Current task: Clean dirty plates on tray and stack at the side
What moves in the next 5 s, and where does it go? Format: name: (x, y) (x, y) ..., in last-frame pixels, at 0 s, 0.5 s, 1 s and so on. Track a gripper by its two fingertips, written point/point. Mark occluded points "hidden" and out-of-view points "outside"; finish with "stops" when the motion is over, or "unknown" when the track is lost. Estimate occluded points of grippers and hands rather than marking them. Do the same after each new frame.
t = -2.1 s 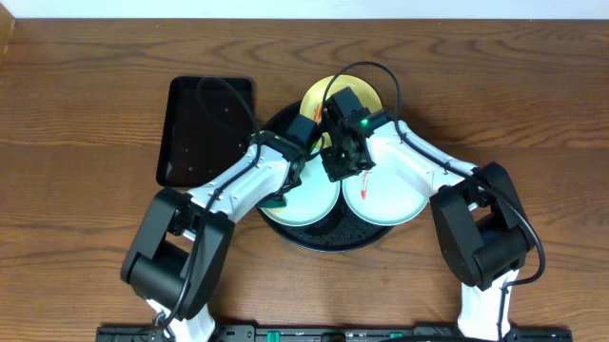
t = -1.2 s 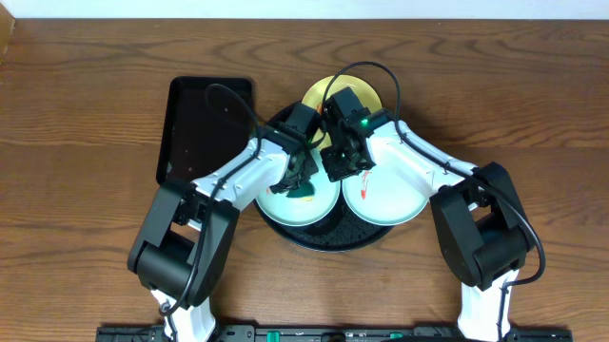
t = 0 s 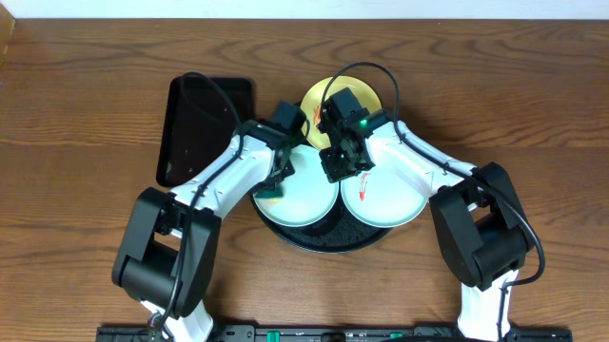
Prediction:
green and yellow sponge: (269, 193) (272, 190) (275, 187) (277, 185) hidden (279, 177) (286, 183) (295, 192) (301, 198) stops
robot's left gripper: (260, 173)/(265, 172) (283, 168)/(288, 166) (274, 168)/(278, 167) (261, 164)/(265, 162) (248, 156)/(252, 155) (263, 150)/(268, 148) (284, 172)/(288, 170) (293, 179)/(306, 174) (289, 179)/(310, 172) (279, 178)/(308, 170) (278, 174)/(307, 165)

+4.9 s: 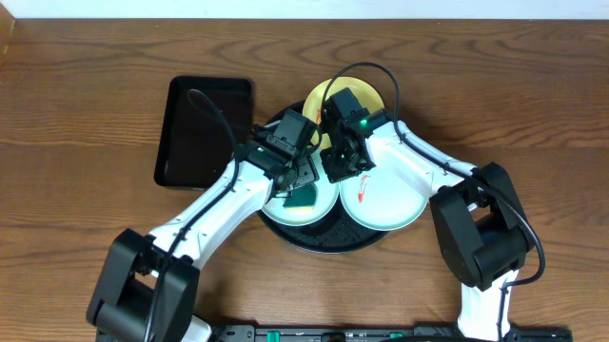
mint green plate: (297, 184) (297, 184) (297, 184) (297, 184) (297, 184) (297, 185) (297, 186) (297, 186) (297, 186) (299, 180) (305, 166)
green and yellow sponge: (301, 198) (301, 198) (301, 198) (301, 198) (302, 198) (300, 199) (278, 202) (279, 202) (285, 201) (279, 196) (256, 186)
robot's left gripper: (278, 175)/(307, 166) (280, 180)/(304, 173) (286, 180)/(304, 175) (291, 181)/(302, 178) (297, 179)/(299, 179) (293, 181)/(295, 181) (266, 188)/(269, 188) (257, 170)/(260, 170) (288, 177)/(290, 176) (261, 190)/(263, 190) (233, 162)/(236, 161)

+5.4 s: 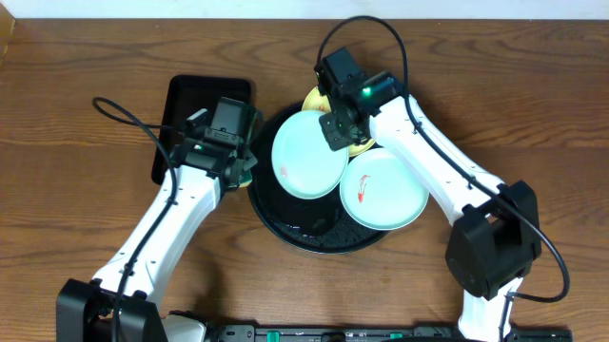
mint green plate: (309, 154) (315, 143) (300, 125) (302, 125) (368, 114) (451, 89) (476, 117) (471, 120) stops
yellow plate: (343, 117) (343, 117) (343, 117) (343, 117) (343, 117) (343, 117) (343, 117) (343, 117) (343, 117) (340, 119) (323, 132)
robot's right gripper: (343, 132)/(343, 132) (343, 115)/(343, 115) (332, 110)/(332, 110) (334, 111)/(334, 111) (410, 92)/(410, 92) (505, 79)/(505, 79) (492, 93)/(514, 104) (405, 92)/(442, 96) (364, 111)/(397, 109) (374, 121)/(381, 120) (365, 128)/(365, 128)

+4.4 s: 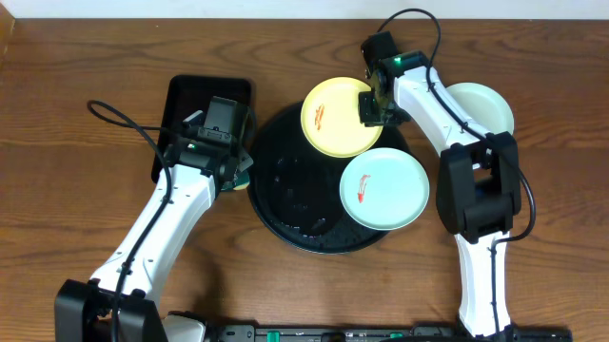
yellow plate: (343, 117) (330, 126) (296, 157) (298, 163) (299, 170) (301, 175) (301, 175) (301, 175) (301, 175) (300, 175) (295, 177)
green and yellow sponge: (234, 180) (234, 180) (234, 180) (253, 181) (271, 182) (288, 183) (293, 183) (300, 185) (303, 190) (298, 192) (286, 191)
robot's left gripper: (222, 159)/(224, 158) (222, 159)/(224, 158) (222, 159)/(224, 158) (223, 159)/(225, 158) (250, 154)/(252, 153) (286, 167)/(288, 166) (289, 166)/(291, 166) (293, 164)/(295, 163) (295, 173)/(297, 172) (288, 176)/(290, 175) (272, 179)/(274, 178)
robot's right gripper: (371, 121)/(383, 120) (370, 126)/(370, 126) (335, 148)/(335, 148) (338, 163)/(338, 163) (340, 163)/(340, 163) (339, 162)/(339, 162) (339, 162)/(339, 162) (339, 162)/(339, 162) (340, 163)/(340, 163) stops

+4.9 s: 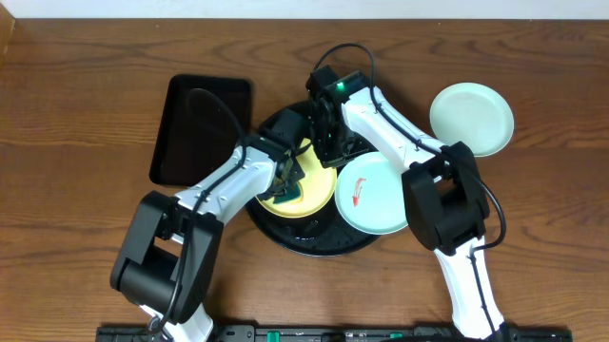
yellow plate: (295, 177) (295, 177) (295, 177) (297, 178) (297, 176) (297, 174) (297, 174) (298, 175) (299, 172) (300, 166) (310, 156)
green and yellow sponge: (287, 194) (280, 180) (278, 177) (282, 189) hidden hidden (289, 180) (281, 187) (261, 186) (232, 178) (209, 172)
robot's left gripper: (275, 178)/(277, 177) (245, 174)/(247, 173) (281, 155)/(283, 154) (279, 171)/(281, 170) (264, 166)/(266, 165) (270, 134)/(272, 133) (282, 159)/(285, 159) (276, 171)/(278, 170) (246, 155)/(249, 154) (190, 145)/(192, 144) (193, 152)/(195, 150)
robot's right gripper: (336, 165)/(336, 165) (336, 165)/(336, 165) (337, 165)/(337, 165) (337, 165)/(337, 165) (337, 165)/(337, 165) (337, 165)/(337, 165) (338, 165)/(338, 165) (338, 165)/(338, 165) (338, 165)/(338, 165) (336, 163)/(336, 163) (343, 123)/(343, 123)

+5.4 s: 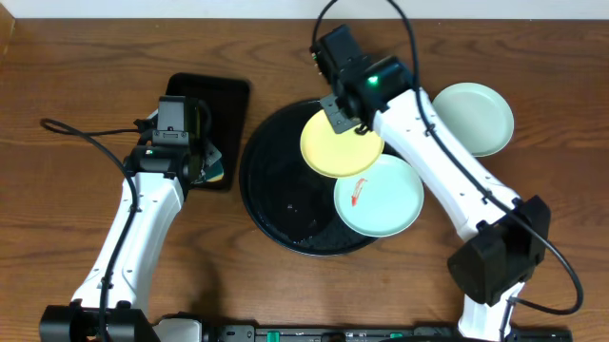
yellow plate: (342, 140) (342, 140) (341, 140) (341, 140) (339, 141) (330, 142) (327, 138) (323, 121) (320, 108) (367, 97) (447, 82)
robot's right gripper: (350, 107)/(350, 107) (365, 112)/(403, 106) (362, 145)/(392, 145) (363, 144)/(386, 144) (368, 145)/(378, 146) (369, 139)/(369, 139) (364, 124)/(364, 124) (357, 98)/(357, 98) (337, 90)/(337, 90) (341, 91)/(341, 91) (477, 90)/(477, 90)

